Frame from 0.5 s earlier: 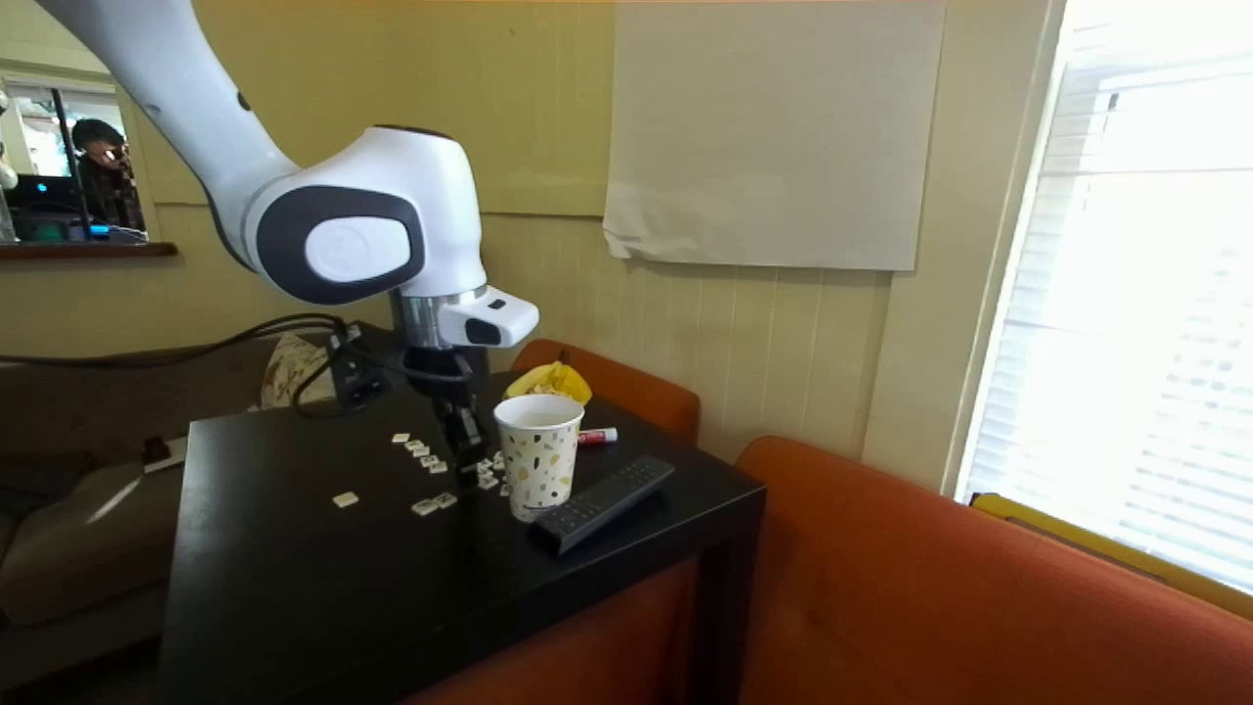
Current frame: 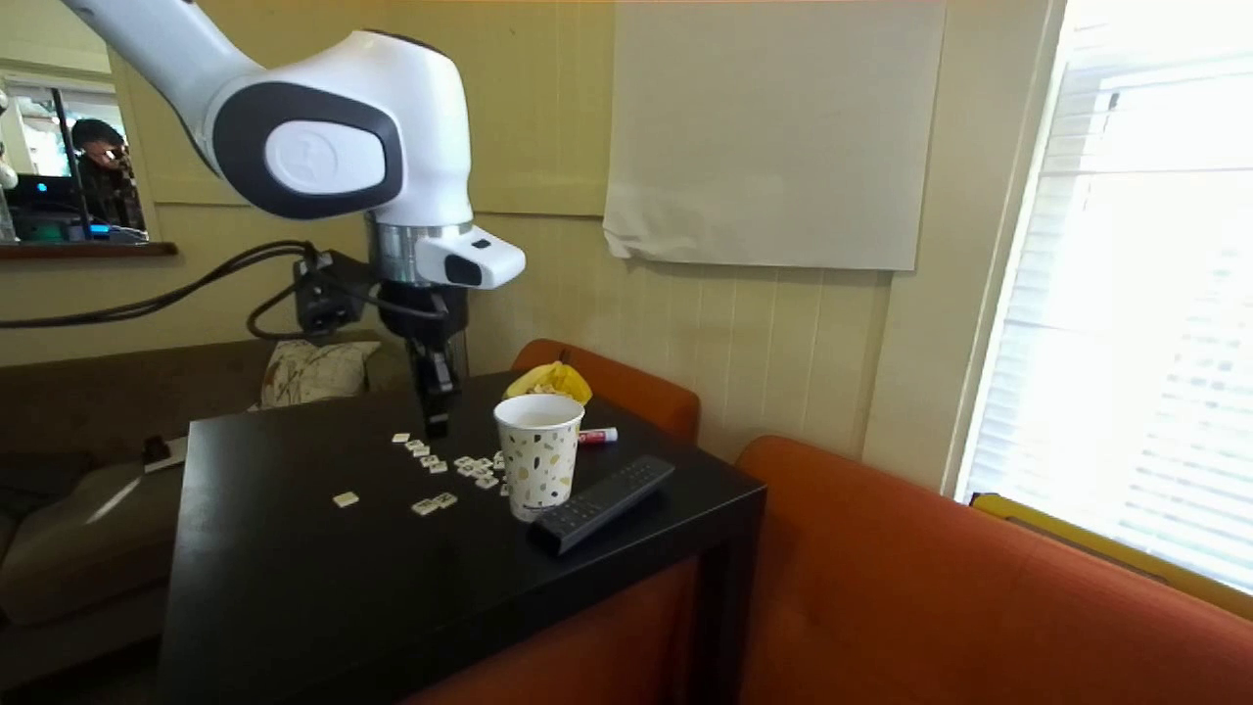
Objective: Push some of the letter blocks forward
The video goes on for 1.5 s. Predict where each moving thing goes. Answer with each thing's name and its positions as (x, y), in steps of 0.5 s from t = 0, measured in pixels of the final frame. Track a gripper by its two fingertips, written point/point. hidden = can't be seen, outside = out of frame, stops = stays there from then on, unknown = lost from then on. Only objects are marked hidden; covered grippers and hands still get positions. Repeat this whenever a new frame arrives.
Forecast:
gripper: (436, 437)/(436, 436) (314, 391)/(314, 391) (246, 290)/(233, 273) (286, 177)/(234, 154)

